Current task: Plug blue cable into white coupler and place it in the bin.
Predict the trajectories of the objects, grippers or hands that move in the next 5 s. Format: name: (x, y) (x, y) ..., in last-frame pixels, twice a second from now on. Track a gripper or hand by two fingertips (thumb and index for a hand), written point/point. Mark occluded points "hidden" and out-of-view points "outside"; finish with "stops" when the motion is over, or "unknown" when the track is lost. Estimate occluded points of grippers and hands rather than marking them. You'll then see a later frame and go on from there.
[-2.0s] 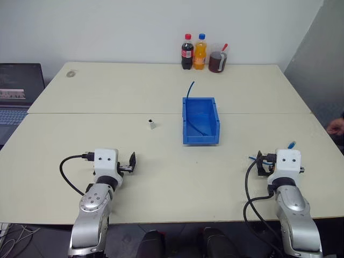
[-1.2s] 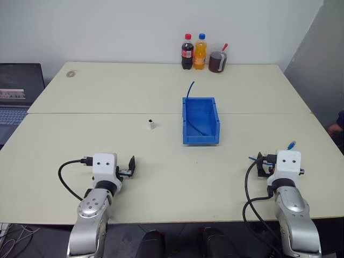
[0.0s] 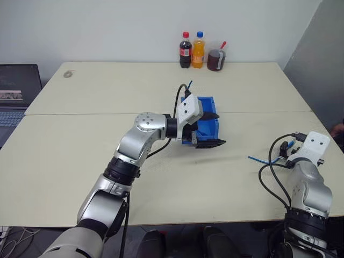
blue network cable: (274, 161) (274, 161) (273, 161) (290, 167) (238, 161) (189, 164) (190, 165) (188, 165) (191, 164) (190, 167) (205, 155)
white coupler: hidden hidden hidden hidden (146, 125) (150, 124) (152, 125) (149, 124) (154, 124) (152, 124) (150, 124)
left gripper: (219, 117)/(226, 141) (214, 121)/(221, 146) (211, 120)/(217, 145) (207, 119)/(212, 145) (148, 167)/(160, 191) (116, 200)/(142, 213) (117, 175)/(139, 191) (154, 157)/(157, 180) (162, 158)/(162, 176) (162, 166)/(163, 172) (173, 161)/(174, 165)
right gripper: (285, 141)/(309, 148) (279, 144)/(302, 151) (282, 145)/(288, 147) (288, 147)/(291, 147) (210, 154)/(210, 152) (168, 166)/(168, 164) (175, 173)/(174, 158) (201, 156)/(206, 140) (208, 161)/(218, 149) (208, 157)/(217, 146) (203, 154)/(210, 146)
human hand: (332, 131)/(332, 136) (335, 133)/(335, 137) (338, 134)/(337, 138) outside (329, 131)/(328, 135) (331, 135)/(331, 140) (333, 139)/(333, 143) (335, 139)/(335, 142) (338, 140)/(338, 144) (336, 139)/(337, 143) (335, 138)/(335, 142)

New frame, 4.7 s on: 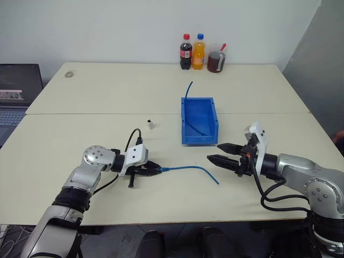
blue network cable: (190, 168) (215, 147) (234, 129) (234, 128) (235, 127) (237, 125) (239, 122) (245, 121) (247, 122) stops
left gripper: (162, 167)/(162, 172) (181, 156)/(182, 161) (196, 147)/(198, 151) (197, 146)/(199, 150) (194, 150)/(198, 156) (170, 139)/(178, 148) (141, 125)/(154, 137) (137, 123)/(148, 135) (144, 120)/(155, 132) (149, 119)/(157, 127) (152, 120)/(155, 124)
right gripper: (206, 157)/(217, 146) (200, 152)/(206, 146) (196, 148)/(197, 146) (196, 146)/(197, 144) (197, 146)/(198, 144) (199, 143)/(200, 141) (201, 138)/(203, 136) (206, 137)/(208, 135) (208, 138)/(210, 136) stops

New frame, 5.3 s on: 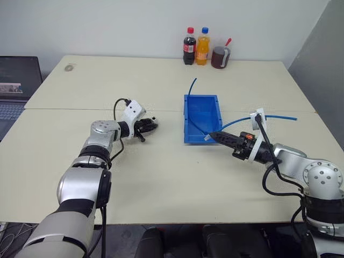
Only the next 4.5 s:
blue network cable: (248, 119) (230, 117) (212, 125) (207, 134) (206, 135) (203, 136) (200, 135) (201, 130) (209, 111) (213, 92)
white coupler: (155, 121) (176, 163) (184, 163) (185, 163) (185, 164) (184, 164) (182, 165) (183, 161) (194, 139) (199, 123)
left gripper: (154, 120)/(158, 125) (177, 160)/(179, 170) (186, 160)/(187, 168) (187, 160)/(187, 168) (187, 160)/(188, 169) (186, 161)/(187, 170) (183, 161)/(185, 170) (182, 154)/(185, 168) (166, 138)/(177, 151) (154, 126)/(171, 138)
right gripper: (209, 134)/(211, 132) (198, 146)/(199, 142) (183, 153)/(184, 148) (185, 160)/(186, 155) (184, 161)/(185, 156) (183, 162)/(183, 157) (180, 162)/(181, 157) (182, 155)/(183, 151) (194, 126)/(196, 122) (203, 102)/(206, 99)

